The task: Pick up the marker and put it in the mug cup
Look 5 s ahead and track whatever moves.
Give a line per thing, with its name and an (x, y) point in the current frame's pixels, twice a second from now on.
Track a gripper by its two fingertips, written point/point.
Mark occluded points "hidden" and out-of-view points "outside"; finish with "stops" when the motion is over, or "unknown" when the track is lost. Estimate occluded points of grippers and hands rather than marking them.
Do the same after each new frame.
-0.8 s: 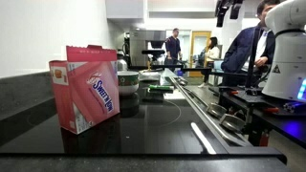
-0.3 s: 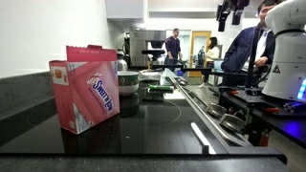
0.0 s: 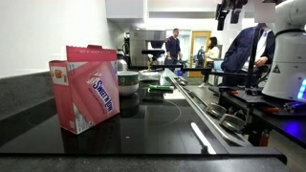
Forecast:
green marker: (161, 88) (161, 88) (161, 88) (161, 88) (161, 88) (161, 88) (161, 87) (167, 80) (176, 61) (163, 45) (141, 40)
gripper: (220, 30)/(233, 24) (198, 38)/(202, 34) (179, 57)/(179, 56) (170, 71)/(168, 73) (167, 80)/(164, 84) (165, 88)/(163, 91) (164, 88)/(163, 89) (168, 83)/(168, 84) (183, 63)/(183, 62) (169, 45)/(168, 42) (143, 42)/(140, 38)

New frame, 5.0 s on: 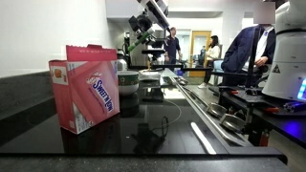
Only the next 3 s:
green marker: (141, 40) (134, 44) (131, 52) (130, 71) hidden hidden hidden
gripper: (143, 42)/(140, 38) (134, 45)/(130, 42) (133, 52)/(129, 50) (134, 64)/(130, 63) (137, 64)/(123, 58) (144, 56)/(125, 48) (147, 56)/(128, 49)

